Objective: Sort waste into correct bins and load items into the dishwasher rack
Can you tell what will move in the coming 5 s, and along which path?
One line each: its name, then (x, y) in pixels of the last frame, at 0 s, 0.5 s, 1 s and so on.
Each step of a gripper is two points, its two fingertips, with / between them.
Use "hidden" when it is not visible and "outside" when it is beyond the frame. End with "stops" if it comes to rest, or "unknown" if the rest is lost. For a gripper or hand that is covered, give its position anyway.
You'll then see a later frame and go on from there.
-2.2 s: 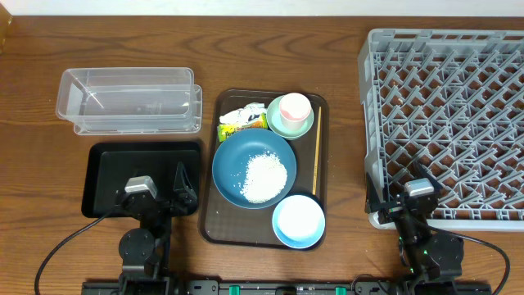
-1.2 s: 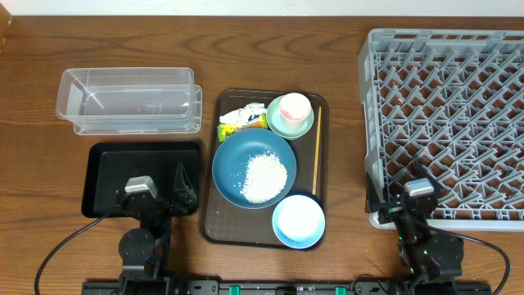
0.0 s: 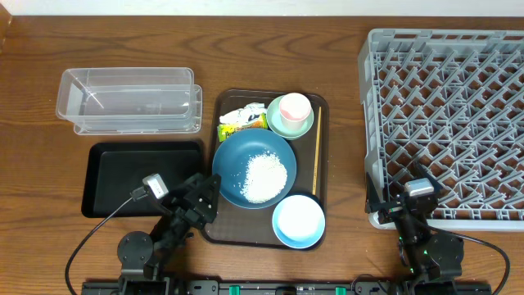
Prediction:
robot's left gripper: (200, 175)/(217, 176) (178, 187)/(208, 177) (186, 173)/(224, 167) (227, 168)/(269, 170) (261, 175)/(303, 178) (271, 170)/(307, 174) (276, 174)/(303, 176) (278, 175)/(297, 176) (282, 173)/(295, 174) (288, 174)/(293, 174) (291, 168)/(292, 168)

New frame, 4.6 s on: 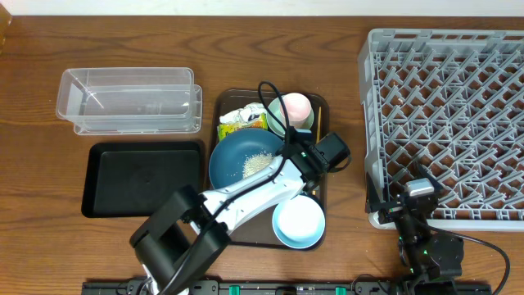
dark blue plate: (251, 168) (250, 168) (250, 168) (251, 168) (248, 166) (238, 160) (212, 153) (188, 154) (180, 155) (167, 153) (152, 150)
white rice: (261, 177) (260, 177) (260, 177) (262, 177) (255, 174) (251, 172) hidden (188, 173) (174, 173) (164, 178) (160, 184)
robot's left gripper: (290, 173)/(292, 173) (288, 166)/(298, 167) (280, 176)/(300, 177) (290, 177)/(293, 177) (289, 172)/(290, 172) (280, 160)/(281, 160) (245, 137)/(246, 137) (213, 132)/(214, 132) (191, 126)/(191, 125) (154, 130)/(154, 129) (132, 131)/(132, 130)

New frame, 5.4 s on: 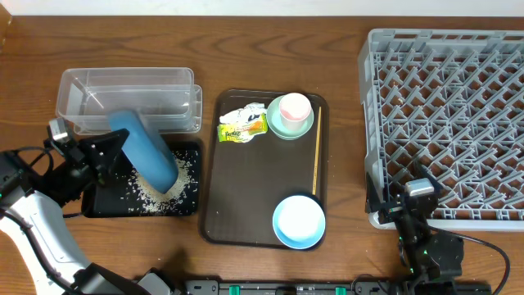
dark blue plate: (144, 152) (155, 146) (166, 141) (186, 142) (223, 165) (241, 175) (246, 177) stops
robot's left gripper: (127, 133)/(126, 132) (135, 136)/(134, 135) (156, 142)/(156, 142) (179, 122)/(179, 122) (248, 165)/(249, 165) (275, 174)/(276, 174) (270, 179)/(296, 181) (171, 164)/(208, 150) (98, 194)/(124, 159) (104, 194)/(121, 157) (88, 196)/(105, 156)
robot's right gripper: (368, 173)/(412, 163) (368, 173)/(412, 163) (368, 173)/(412, 163) (368, 173)/(412, 163) (368, 173)/(412, 163) (368, 173)/(412, 163) (368, 173)/(412, 163) (368, 173)/(412, 163) (350, 182)/(386, 164) (343, 190)/(361, 177) (319, 183)/(358, 172)

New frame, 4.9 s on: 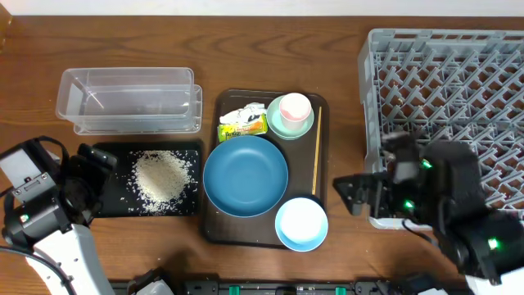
light blue bowl: (301, 225) (301, 225) (301, 225) (303, 222) (313, 208) (322, 195) (344, 165) (386, 111) (428, 57) (439, 70) (445, 81)
robot's right gripper: (333, 180)/(370, 175) (269, 228)/(305, 202) (271, 244)/(293, 230) (272, 240)/(288, 231) (277, 239)/(287, 234) (282, 235)/(282, 235) (341, 142)/(341, 142) (429, 63)/(429, 63) (426, 60)/(426, 60) (439, 71)/(440, 72) (470, 75)/(473, 83)

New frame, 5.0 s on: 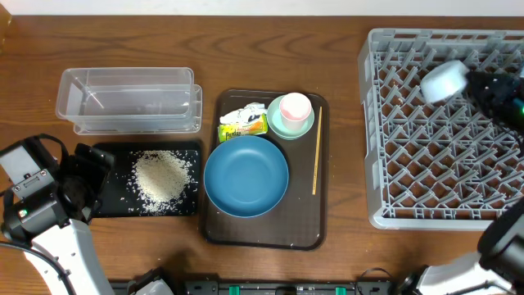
dark blue plate: (246, 176) (246, 176) (246, 176) (246, 176) (249, 177) (254, 178) (259, 168) (313, 128) (437, 115) (421, 123) (428, 129)
light blue bowl: (445, 81) (449, 93) stops
robot's right gripper: (470, 75)/(473, 83) (493, 79)/(503, 91) (371, 87)/(396, 92) (243, 181)/(267, 161) (222, 233)/(237, 210) (230, 217)/(233, 214) (223, 210)/(223, 210) (302, 115)/(302, 115) (440, 107)/(440, 107) (431, 118)/(431, 118) (440, 126)/(440, 126)

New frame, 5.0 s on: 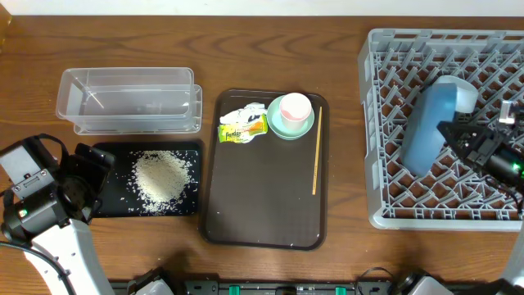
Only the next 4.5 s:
dark blue plate: (428, 129) (451, 141) (456, 144) (456, 147) (453, 158) (447, 179) stops
robot's right gripper: (440, 126)/(440, 126) (452, 135)/(465, 154) (479, 129)/(497, 151) (486, 107)/(486, 107) (464, 146)/(464, 146) (463, 145)/(472, 152) (351, 117)/(380, 117) (272, 98)/(299, 90) (280, 107)/(292, 105) (276, 111)/(285, 109)

